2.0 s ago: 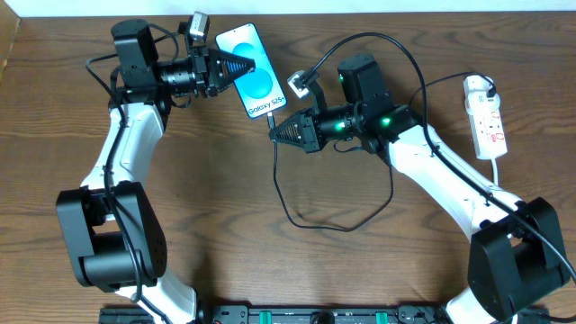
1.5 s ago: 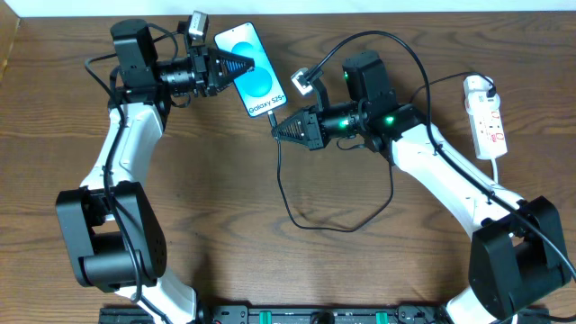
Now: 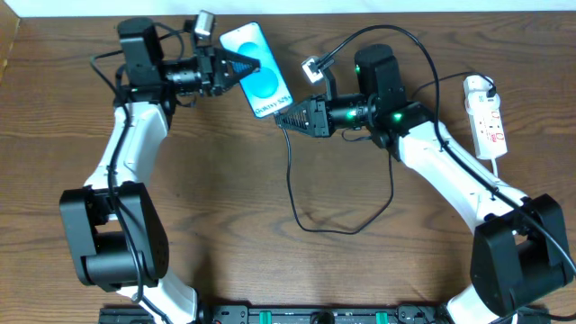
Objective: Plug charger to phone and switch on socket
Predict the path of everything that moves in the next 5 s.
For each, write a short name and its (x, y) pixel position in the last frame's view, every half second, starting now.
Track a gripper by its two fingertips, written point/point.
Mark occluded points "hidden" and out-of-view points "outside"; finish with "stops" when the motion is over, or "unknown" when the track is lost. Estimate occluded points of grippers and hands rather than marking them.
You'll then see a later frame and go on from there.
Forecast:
blue-screen smartphone: (256, 70) (266, 87) (275, 104) (280, 118) (286, 131) (292, 145) (289, 147) (287, 148) stops
black charging cable: (391, 171) (395, 173) (399, 176) (403, 178) (408, 180) (412, 182) stops
robot's left gripper: (260, 67)/(260, 66) (260, 67)/(260, 67) (277, 102)/(277, 102) (299, 141)/(300, 140) (293, 141)/(294, 141) (291, 142)/(292, 140) (283, 148)/(293, 141) (276, 148)/(289, 139) (262, 146)/(285, 131) (208, 122)/(232, 101) (179, 98)/(210, 75)
robot's right gripper: (277, 120)/(282, 118) (298, 111)/(308, 109) (332, 121)/(349, 123) (340, 126)/(359, 127) (335, 133)/(354, 132) (337, 139)/(358, 137) (341, 141)/(363, 139) (342, 142)/(365, 139) (344, 142)/(367, 139) (345, 141)/(368, 138) (349, 138)/(373, 135)

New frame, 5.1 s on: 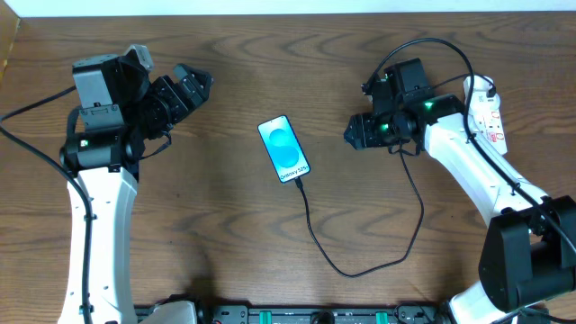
robot's right gripper: (349, 138)/(373, 135) (354, 136)/(377, 135) (431, 113)/(447, 117) (529, 123)/(529, 123) (534, 111)/(534, 111) (528, 105)/(528, 105) (503, 111)/(503, 111) (502, 114)/(502, 114) (497, 113)/(497, 113) (496, 114)/(496, 114) (494, 116)/(494, 116)

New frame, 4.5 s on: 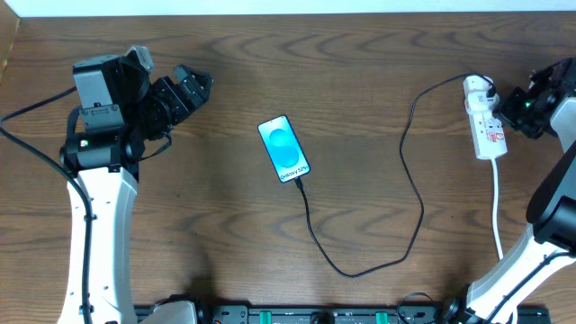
robot's right gripper: (496, 114)/(496, 114) (494, 116)/(494, 116) (496, 112)/(496, 112) (502, 111)/(502, 111) (528, 98)/(528, 98) (507, 109)/(507, 109) (498, 110)/(498, 110) stops

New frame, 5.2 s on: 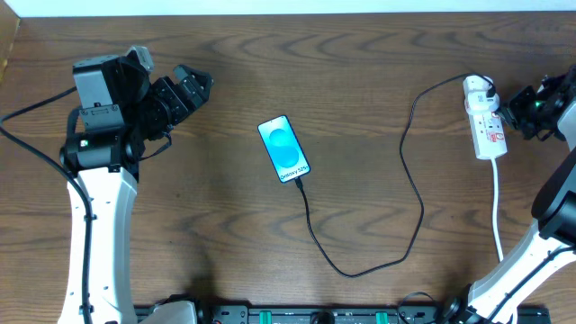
robot's right gripper: (496, 111)/(496, 111) (495, 112)/(495, 112) (464, 121)/(464, 121) (482, 116)/(482, 116) (506, 95)/(508, 96) (431, 158)/(485, 147) (436, 163)/(492, 151) (436, 163)/(492, 151) (437, 168)/(493, 155) (444, 153)/(505, 139) (434, 178)/(492, 168)

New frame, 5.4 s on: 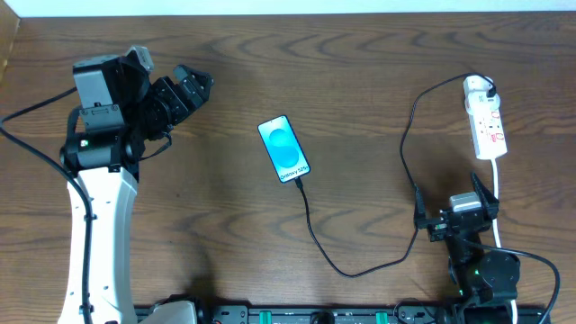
robot's left gripper: (180, 100)/(211, 76) (180, 100)/(211, 76) (172, 108)/(204, 83) (166, 122)/(214, 125) (168, 167)/(215, 171) (163, 186)/(209, 184) (154, 185)/(201, 181) stops

